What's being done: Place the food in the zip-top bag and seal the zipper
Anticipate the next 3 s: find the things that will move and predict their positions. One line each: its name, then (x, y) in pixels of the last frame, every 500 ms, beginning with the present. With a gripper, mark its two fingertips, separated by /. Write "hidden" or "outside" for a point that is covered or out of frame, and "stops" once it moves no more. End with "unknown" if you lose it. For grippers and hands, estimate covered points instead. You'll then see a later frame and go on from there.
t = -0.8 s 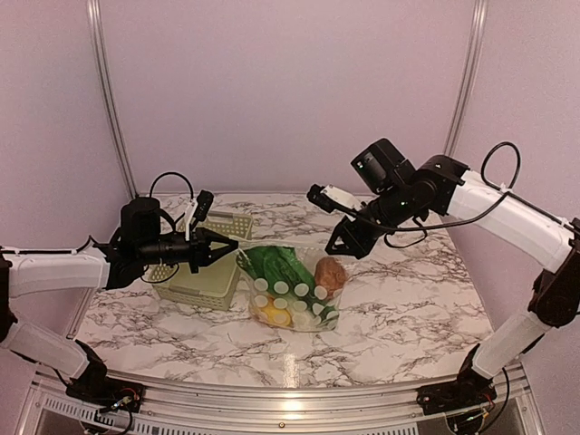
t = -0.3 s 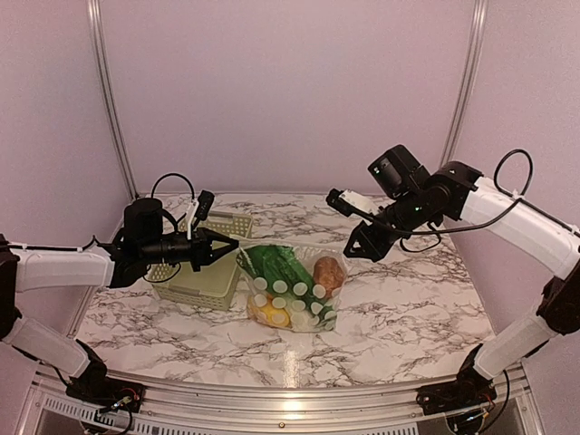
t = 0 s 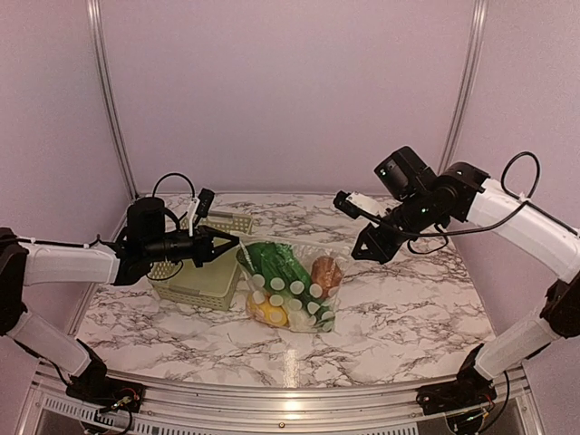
dotted zip-top bag of food: (292, 283) (306, 258) (314, 252) stops
robot's left gripper: (237, 240)/(237, 240) (267, 189)/(267, 189) (265, 222)/(268, 223) (246, 227)/(253, 231) (213, 190)/(238, 193) (166, 194)/(200, 192) (144, 193)/(180, 188)
robot's right gripper: (354, 255)/(356, 253) (359, 213)/(360, 213) (366, 231)/(366, 231) (353, 245)/(360, 242) (349, 195)/(372, 188) (362, 176)/(398, 175) (374, 173)/(411, 175)

